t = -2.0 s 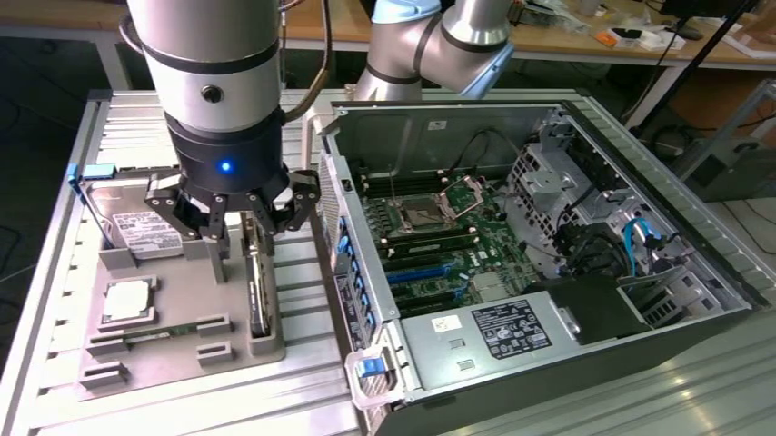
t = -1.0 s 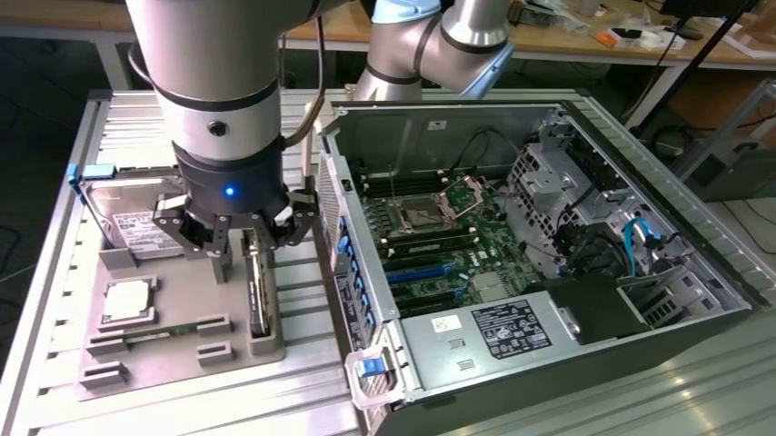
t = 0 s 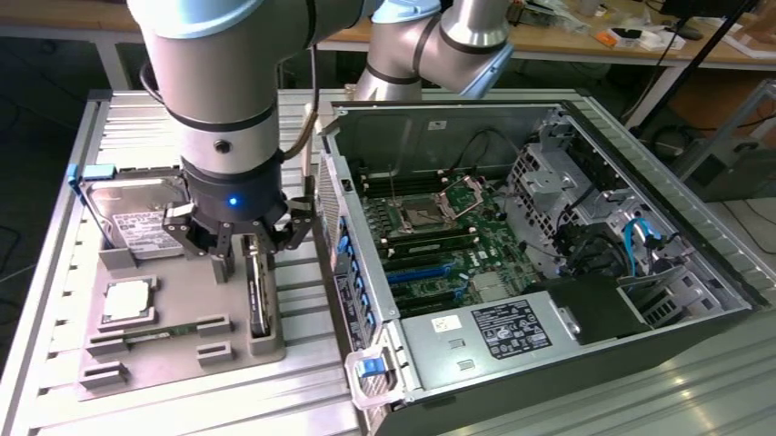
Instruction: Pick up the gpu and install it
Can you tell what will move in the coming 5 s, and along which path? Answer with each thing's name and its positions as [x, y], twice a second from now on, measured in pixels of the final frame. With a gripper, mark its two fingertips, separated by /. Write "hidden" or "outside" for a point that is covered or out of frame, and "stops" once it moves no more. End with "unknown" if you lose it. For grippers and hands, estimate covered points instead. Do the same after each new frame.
gripper: [269, 262]/[233, 265] [270, 271]/[235, 274] [274, 276]/[240, 279] [273, 276]/[239, 279] [272, 277]/[238, 279] [272, 277]/[238, 279] [266, 278]/[245, 279] stops

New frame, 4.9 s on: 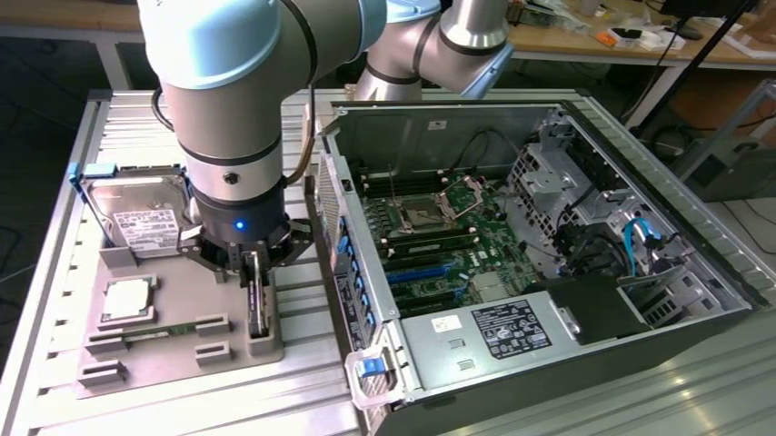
graphics card: [255, 282] [255, 282] [255, 282] [255, 282] [255, 281] [255, 281] [255, 280] [253, 275] [253, 271] stops
gripper: [263, 278]/[248, 279] [263, 278]/[248, 279] [263, 278]/[248, 279] [263, 278]/[248, 279] [263, 278]/[248, 279] [263, 277]/[248, 278] [263, 274]/[247, 275] [262, 270]/[247, 271] [262, 265]/[246, 266] stops

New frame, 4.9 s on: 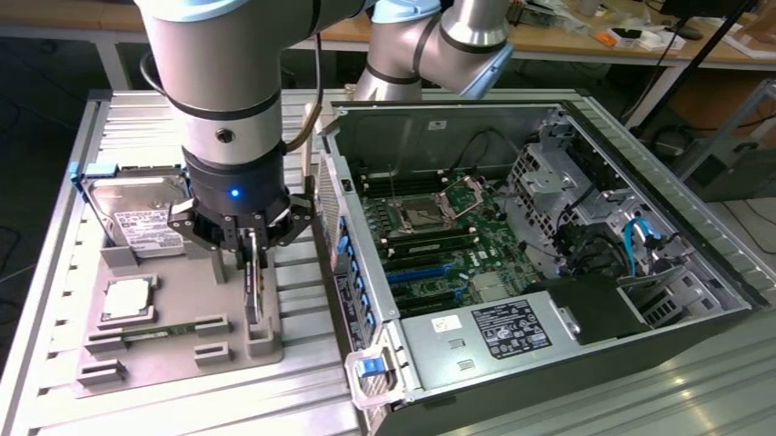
graphics card: [252, 266] [252, 266] [252, 265] [252, 263] [251, 260] [251, 256] [250, 253] [250, 248] [249, 243] [248, 237] [247, 231]
gripper: [261, 260]/[245, 261] [261, 260]/[245, 261] [261, 259]/[245, 261] [261, 257]/[244, 258] [261, 253]/[244, 255] [260, 250]/[243, 251] [260, 246]/[243, 247] [259, 242]/[242, 243] [259, 236]/[241, 237] [258, 230]/[240, 231] [257, 223]/[239, 224]

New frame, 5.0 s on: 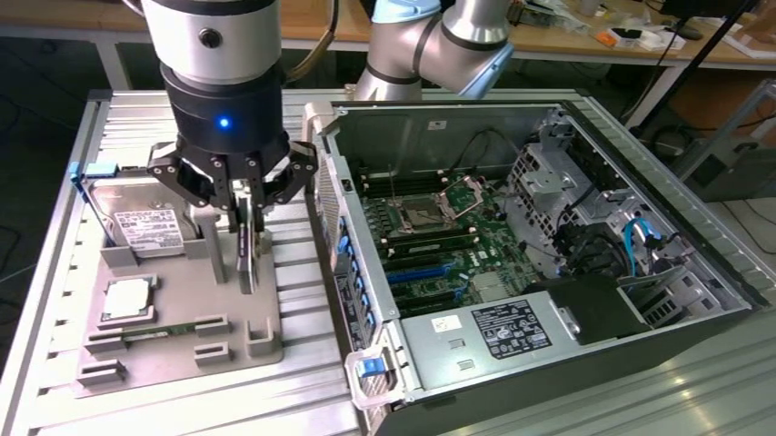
graphics card: [247, 231] [246, 224] [244, 216] [243, 209] [241, 201] [240, 193] [238, 186] [236, 177] [233, 169] [231, 161] [230, 155]
gripper: [257, 223]/[239, 224] [256, 216]/[237, 217] [255, 208]/[235, 209] [253, 200]/[234, 200] [252, 191]/[232, 192] [250, 183]/[230, 183] [249, 174]/[228, 175] [247, 166]/[225, 166] [246, 158]/[223, 158] [244, 150]/[221, 150] [242, 143]/[219, 142]

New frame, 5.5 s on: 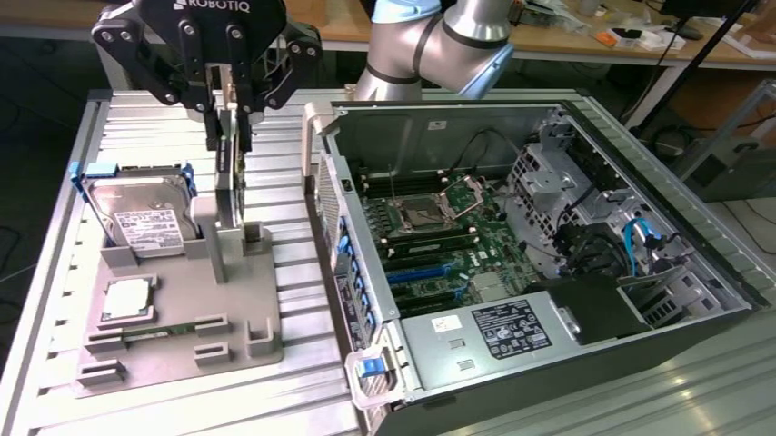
graphics card: [230, 153] [231, 153] [237, 152] [243, 151] [245, 151] [258, 150] [274, 149] [290, 148] [306, 147] [322, 145] [338, 144]
gripper: [242, 142]/[219, 142] [243, 142]/[220, 142] [248, 142]/[225, 142] [257, 142]/[234, 141] [257, 142]/[234, 141] [262, 141]/[239, 141] [277, 141]/[254, 140] [290, 140]/[268, 140] [312, 139]/[291, 139] [336, 138]/[316, 138] [356, 137]/[336, 137]

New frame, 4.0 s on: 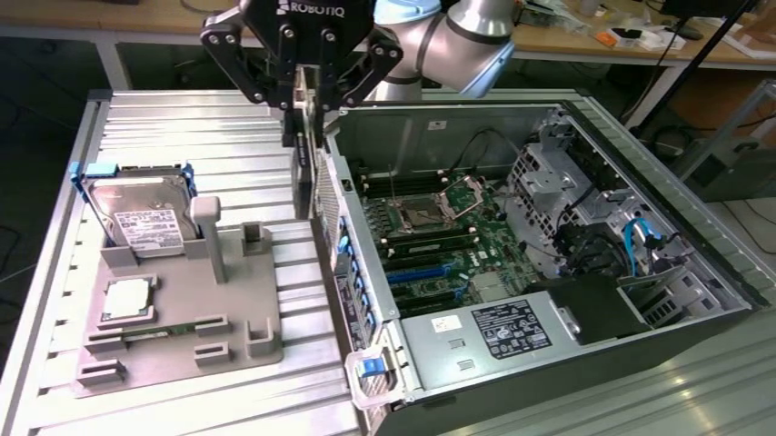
graphics card: [306, 147] [322, 145] [338, 144] [354, 143] [359, 143] [364, 142] [369, 142] [378, 142] [383, 142] stops
gripper: [312, 139]/[291, 139] [336, 138]/[316, 138] [356, 137]/[336, 137] [361, 137]/[342, 136] [361, 137]/[342, 136] [364, 137]/[345, 136] [374, 136]/[355, 136] [384, 136]/[365, 135] [390, 136]/[372, 135] stops

